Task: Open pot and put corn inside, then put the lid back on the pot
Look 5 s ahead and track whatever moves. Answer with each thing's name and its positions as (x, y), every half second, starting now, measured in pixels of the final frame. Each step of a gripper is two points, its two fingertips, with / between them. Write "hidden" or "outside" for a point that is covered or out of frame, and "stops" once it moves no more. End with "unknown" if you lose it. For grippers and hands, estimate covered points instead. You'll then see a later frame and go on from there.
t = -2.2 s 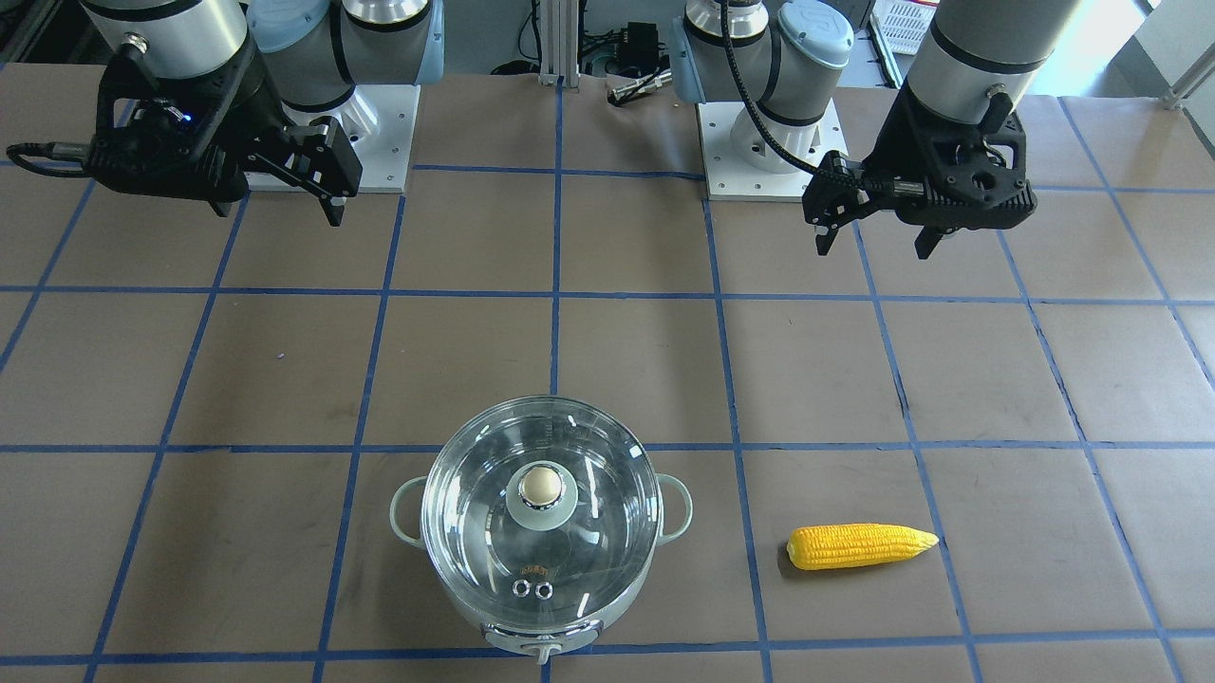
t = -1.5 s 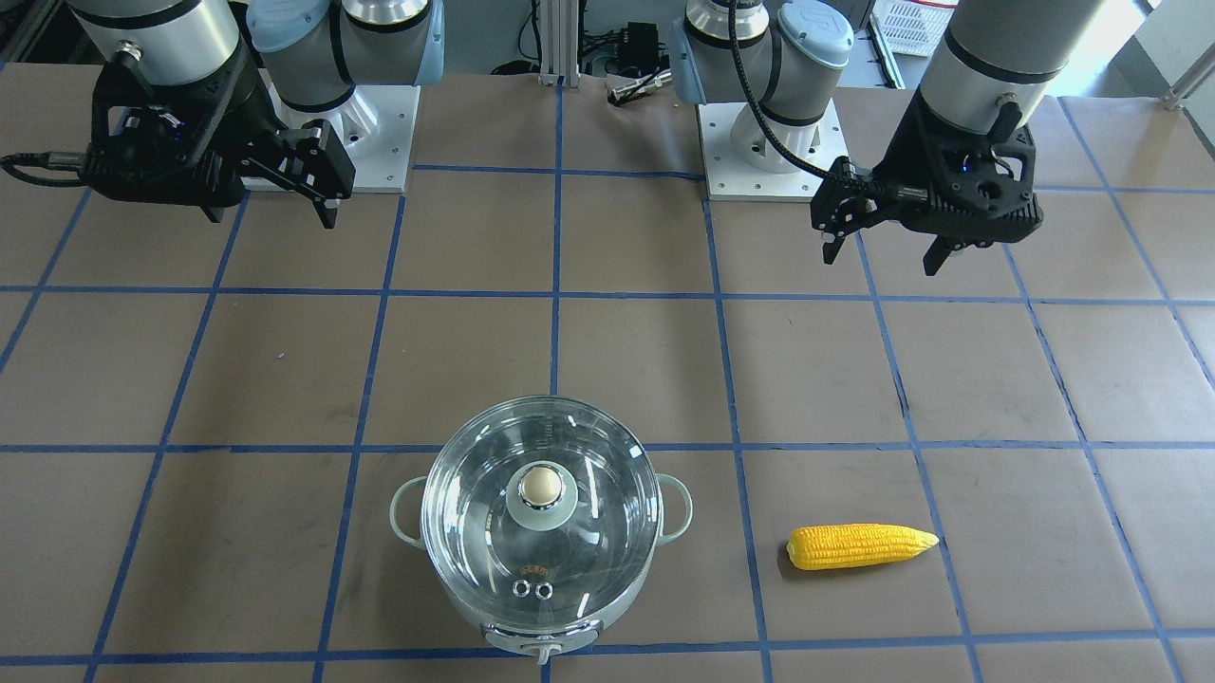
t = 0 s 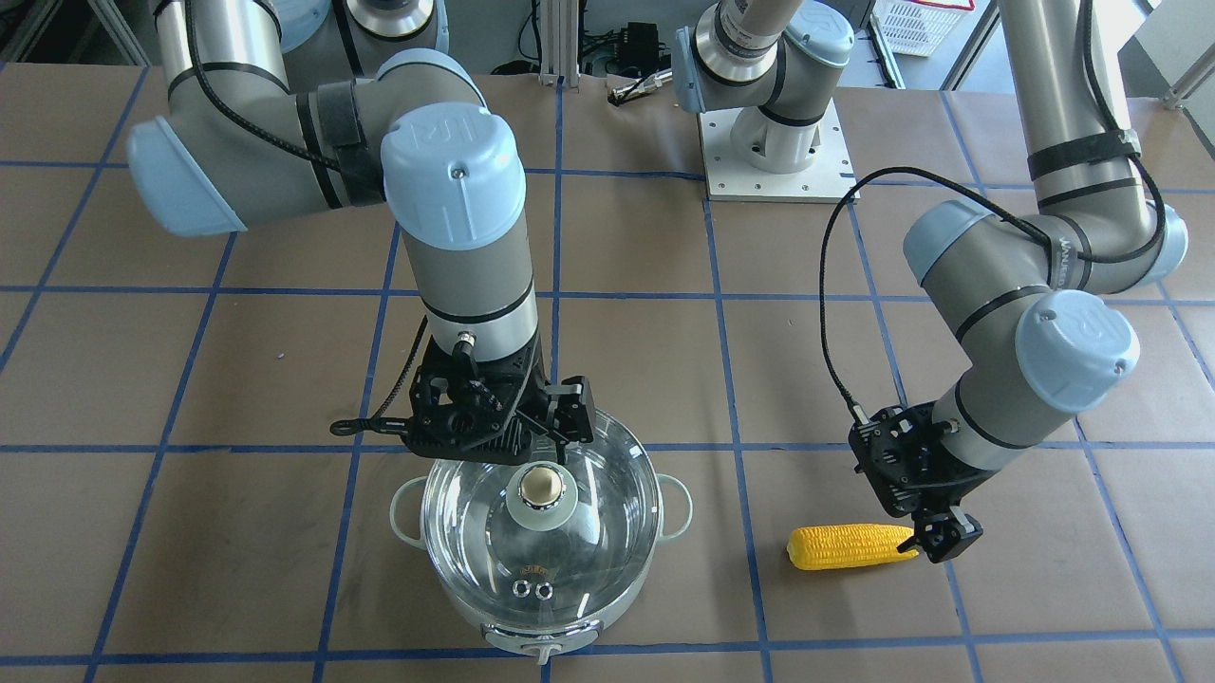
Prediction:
glass pot lid with knob: (541, 501) (541, 501) (541, 501) (541, 501) (540, 501) (539, 501) (480, 445) (378, 349) (308, 279) (292, 253) (290, 251)
yellow corn cob: (860, 546) (860, 546) (860, 546) (865, 546) (874, 544) (883, 543) (846, 531) (775, 510) (685, 492) (558, 479) (544, 500)
robot's left gripper: (905, 543)/(864, 471) (900, 566)/(871, 494) (891, 576)/(867, 504) (885, 575)/(861, 505) (877, 568)/(857, 514) (889, 559)/(876, 527) (928, 548)/(909, 514) (841, 527)/(826, 500) (700, 521)/(690, 496) (575, 506)/(572, 482) (548, 503)/(547, 480)
robot's right gripper: (557, 456)/(465, 447) (578, 487)/(490, 481) (576, 491)/(491, 489) (578, 487)/(495, 490) (571, 488)/(511, 492) (565, 490)/(517, 492) (541, 431)/(488, 435) (397, 317)/(338, 321) (329, 221)/(271, 224) (314, 214)/(257, 218) (312, 215)/(255, 219)

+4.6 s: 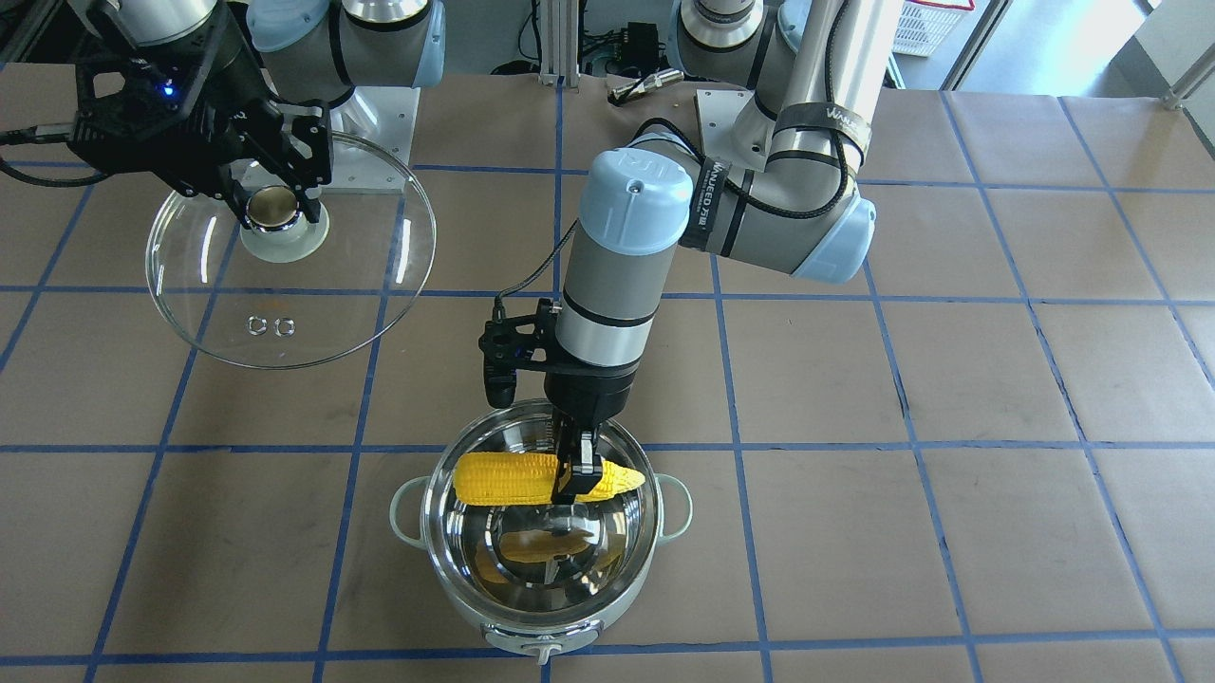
glass pot lid with knob: (291, 250) (290, 251) (289, 252) (280, 261) (299, 295) (383, 380) (467, 465) (523, 489) (532, 495) stops
yellow corn cob: (545, 478) (544, 503) (543, 528) stops
robot's left gripper: (567, 503)/(564, 480) (548, 504)/(547, 481) (551, 517)/(544, 464) (563, 503)/(545, 436) (727, 472)/(671, 404) (882, 430)/(789, 385) (924, 359)/(825, 343) (936, 325)/(839, 322) (920, 296)/(826, 294) (911, 298)/(820, 297) (910, 299)/(820, 300)
robot's right gripper: (314, 214)/(256, 218) (312, 215)/(255, 219) (311, 216)/(254, 220) (310, 217)/(252, 221) (301, 248)/(241, 252) (410, 378)/(352, 382) (540, 456)/(488, 458) (554, 469)/(505, 471) (555, 475)/(506, 476) stops

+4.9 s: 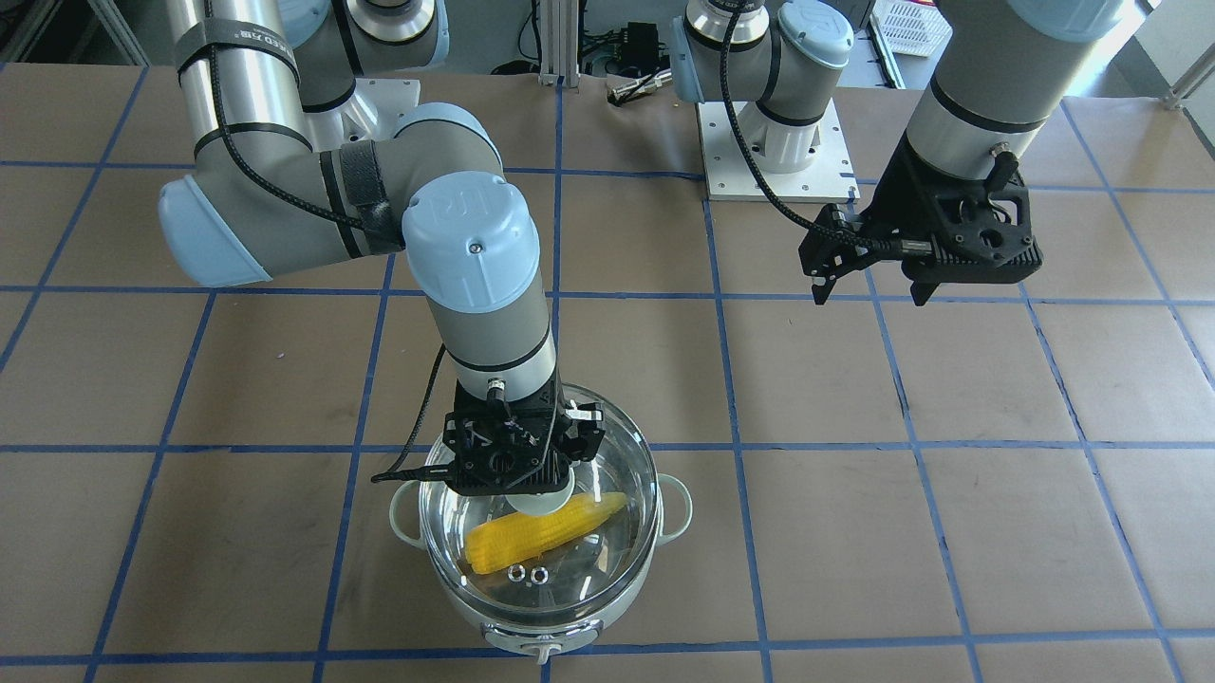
robot's right gripper: (561, 475)/(514, 477) (565, 475)/(518, 478) (566, 486)/(519, 489) (565, 488)/(518, 492) (565, 489)/(518, 493) (582, 477)/(494, 486) (502, 384)/(403, 391) (355, 258)/(253, 259) (329, 240)/(227, 243) (312, 242)/(208, 241) (312, 242)/(207, 242)

